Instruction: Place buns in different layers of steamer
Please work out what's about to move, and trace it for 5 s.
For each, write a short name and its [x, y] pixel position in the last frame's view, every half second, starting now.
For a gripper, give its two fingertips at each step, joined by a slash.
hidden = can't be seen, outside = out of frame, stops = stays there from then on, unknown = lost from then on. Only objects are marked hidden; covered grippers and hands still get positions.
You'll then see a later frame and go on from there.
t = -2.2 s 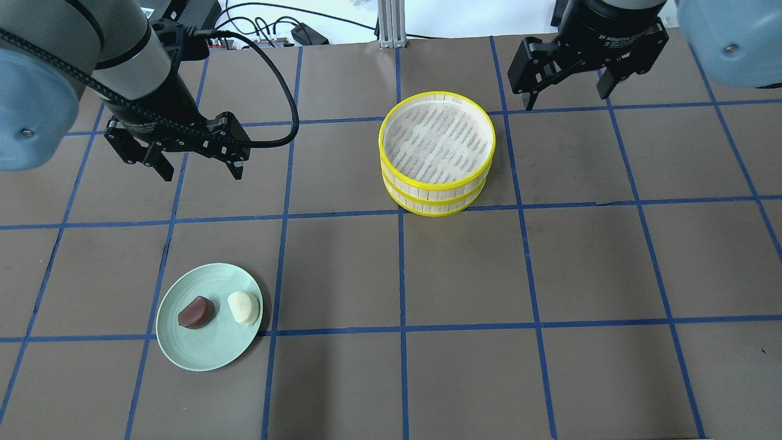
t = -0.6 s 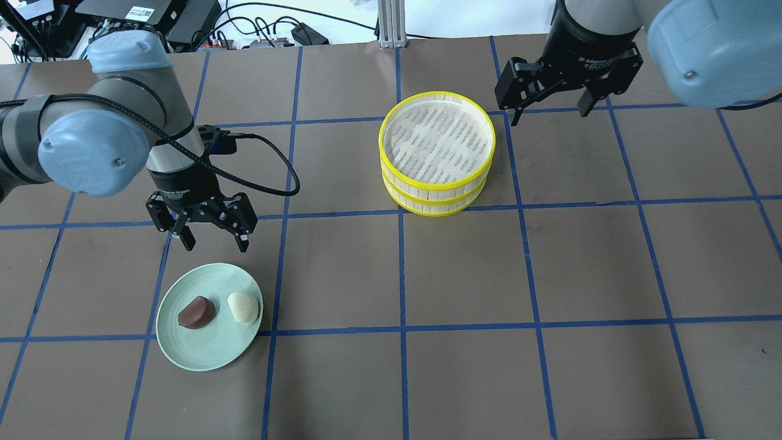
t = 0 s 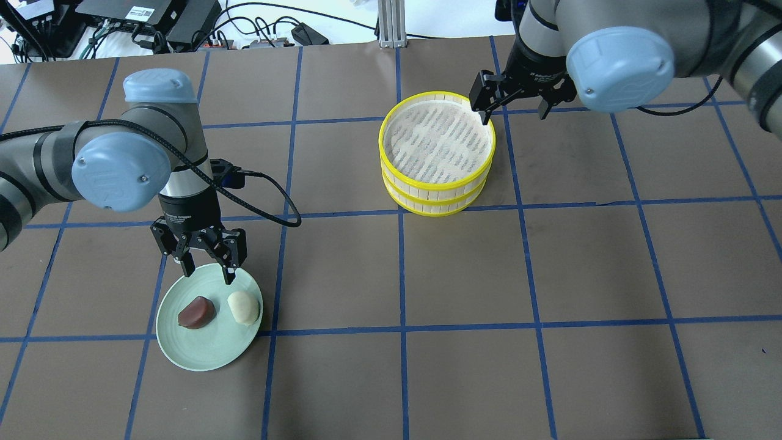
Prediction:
yellow-rimmed steamer layer: [437, 145] [437, 145] [437, 145] [437, 145] [436, 145] [435, 140] [438, 128] [485, 122] [531, 119] [538, 118] [540, 118]
white bun: [243, 307] [243, 307] [243, 307] [243, 307] [243, 307] [243, 307] [243, 307] [243, 302] [242, 294] [240, 272] [248, 219]
robot's left gripper: [195, 277]/[232, 283] [208, 277]/[243, 283] [213, 283]/[247, 289] [219, 290]/[251, 295] [226, 292]/[258, 296] [227, 291]/[259, 295] [228, 291]/[257, 295] [235, 293]/[251, 295] [243, 282]/[243, 282] [236, 255]/[237, 255] [245, 206]/[245, 206]
robot's right gripper: [483, 122]/[533, 119] [472, 128]/[517, 127] [469, 137]/[512, 137] [475, 139]/[503, 139] [484, 139]/[494, 139] [487, 137]/[491, 137] [492, 123]/[496, 123] [542, 111]/[547, 111] [587, 107]/[592, 107] [595, 105]/[600, 104] [596, 104]/[601, 103]

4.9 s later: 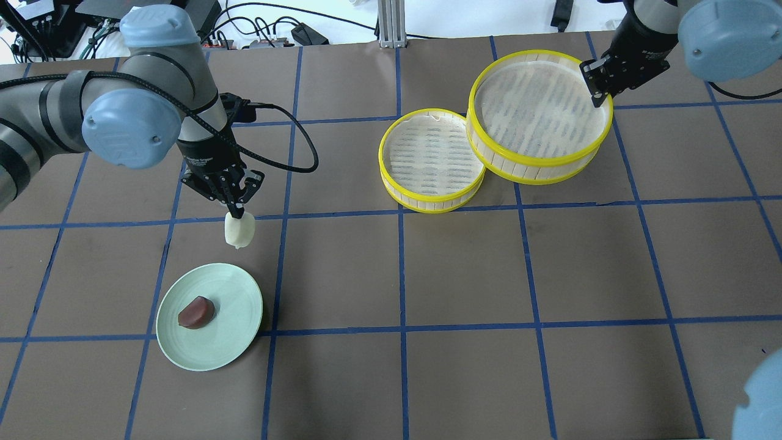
yellow-rimmed steamer layer: [540, 117] [540, 118] [539, 119] [539, 119] [539, 119] [539, 120] [539, 121] [536, 122] [514, 117] [470, 112] [443, 118]
white bun: [240, 229] [280, 184] [328, 147] [359, 138] [386, 136] [410, 134] [408, 147] [396, 159] stops
robot's left gripper: [239, 216]/[239, 216] [276, 171]/[277, 171] [323, 132]/[324, 131] [367, 121]/[368, 121] [394, 118]/[395, 118] [405, 126]/[406, 126] [406, 134]/[409, 132] [386, 128]/[412, 112] [324, 139]/[367, 125] [262, 160]/[311, 152] [184, 215]/[236, 222]
robot's right gripper: [596, 103]/[601, 102] [595, 105]/[600, 105] [595, 105]/[600, 105] [594, 106]/[599, 106] [594, 107]/[599, 106] [594, 107]/[599, 106] [594, 108]/[599, 107] [594, 108]/[598, 108] [573, 106]/[578, 106] [526, 107]/[531, 107] [494, 119]/[498, 120]

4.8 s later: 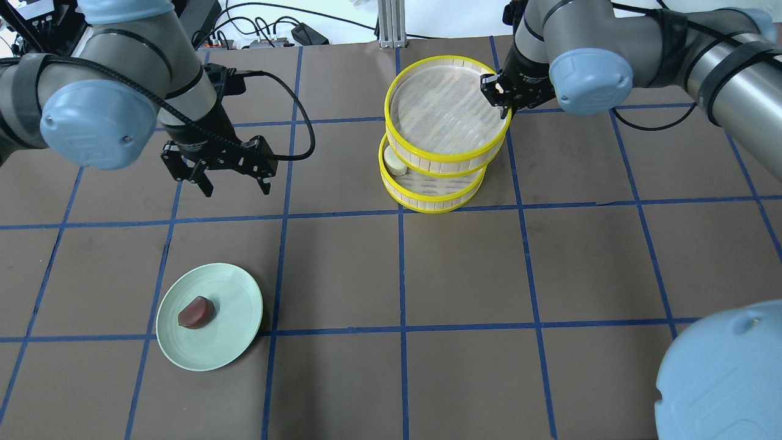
yellow-rimmed steamer layer: [448, 116] [436, 121] [435, 130] [435, 135] [435, 138] stops
brown bun: [195, 312] [195, 312] [195, 312] [195, 312] [195, 312] [195, 312] [195, 312] [195, 312] [195, 313] [200, 308] [217, 276]
robot's left gripper: [215, 193]/[267, 190] [173, 239]/[223, 253] [172, 275]/[219, 292] [181, 282]/[224, 298] [193, 289]/[232, 304] [188, 289]/[226, 305] [186, 295]/[223, 311] [188, 300]/[223, 315] [190, 299]/[222, 313] [202, 305]/[212, 309] [219, 276]/[224, 278]
robot's right gripper: [504, 114]/[508, 115] [490, 125]/[494, 125] [488, 132]/[493, 132] [489, 138]/[493, 138] [488, 138]/[492, 139] [487, 138]/[492, 139] [487, 139]/[492, 140] [487, 140]/[492, 140] [487, 141]/[491, 141] [487, 144]/[492, 145] [484, 144]/[496, 146]

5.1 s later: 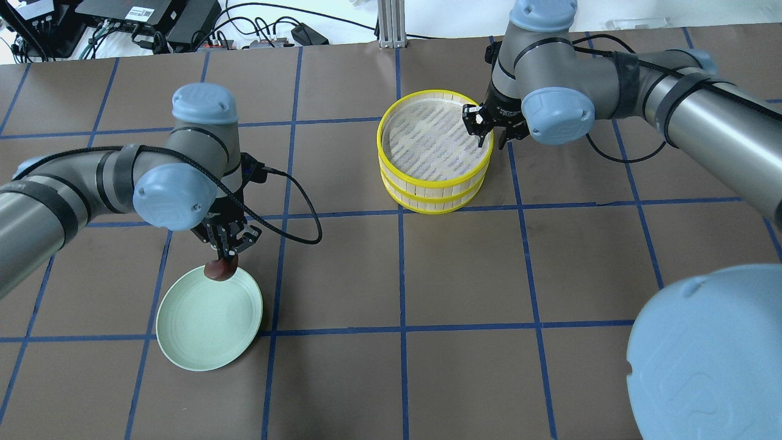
brown bun: [221, 268] [242, 218] [279, 178] [324, 142] [387, 115] [412, 124] [415, 139] [422, 146] [428, 153] stops
robot's left gripper: [224, 260]/[229, 261] [231, 210]/[235, 211] [255, 176]/[259, 176] [323, 122]/[326, 121] [382, 98]/[385, 96] [409, 113]/[413, 112] [402, 119]/[421, 109] [365, 124]/[408, 104] [248, 146]/[302, 136] [194, 180]/[254, 173] [181, 186]/[243, 176]
robot's right gripper: [481, 143]/[500, 145] [479, 121]/[520, 126] [528, 96]/[584, 99] [540, 96]/[605, 98] [537, 105]/[602, 106] [536, 109]/[601, 111] stops

